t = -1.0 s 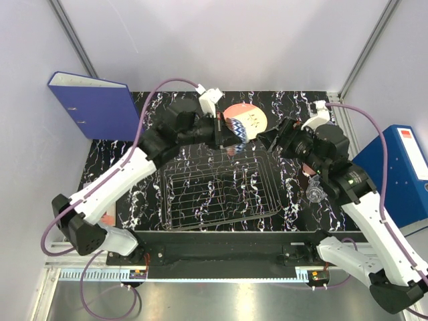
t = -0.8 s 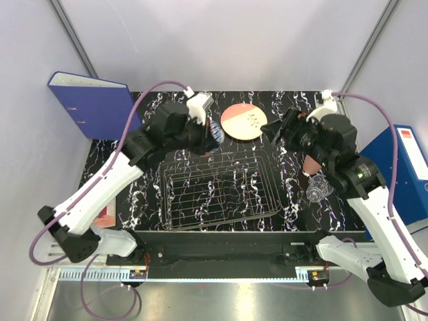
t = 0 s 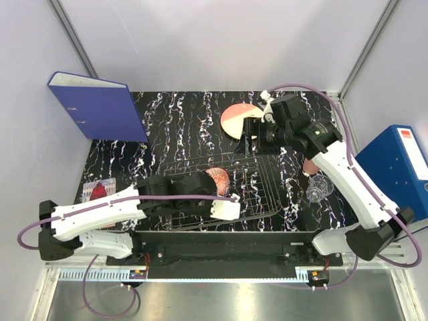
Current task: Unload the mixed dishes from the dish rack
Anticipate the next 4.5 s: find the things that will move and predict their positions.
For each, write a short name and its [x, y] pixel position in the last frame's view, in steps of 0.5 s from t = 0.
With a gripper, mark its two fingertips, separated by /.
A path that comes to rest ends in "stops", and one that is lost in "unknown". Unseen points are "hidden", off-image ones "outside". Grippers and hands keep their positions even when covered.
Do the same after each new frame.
red and blue patterned bowl: [217, 182] [223, 181] [222, 174] [222, 160] [219, 128] [224, 107] [237, 111] [240, 117] stops
robot's left gripper: [209, 202]/[209, 202] [214, 197]/[214, 197] [216, 193]/[216, 193] [209, 155]/[212, 181] [145, 128]/[174, 132] [148, 150]/[175, 149] [157, 157]/[182, 156] [161, 159]/[186, 159] stops
robot's right gripper: [236, 152]/[254, 152] [229, 174]/[247, 171] [236, 180]/[236, 180] [238, 161]/[238, 161] [216, 114]/[216, 114] [241, 117]/[241, 117] [249, 119]/[249, 119] [252, 124]/[252, 124] [249, 123]/[257, 127] [241, 96]/[256, 103]

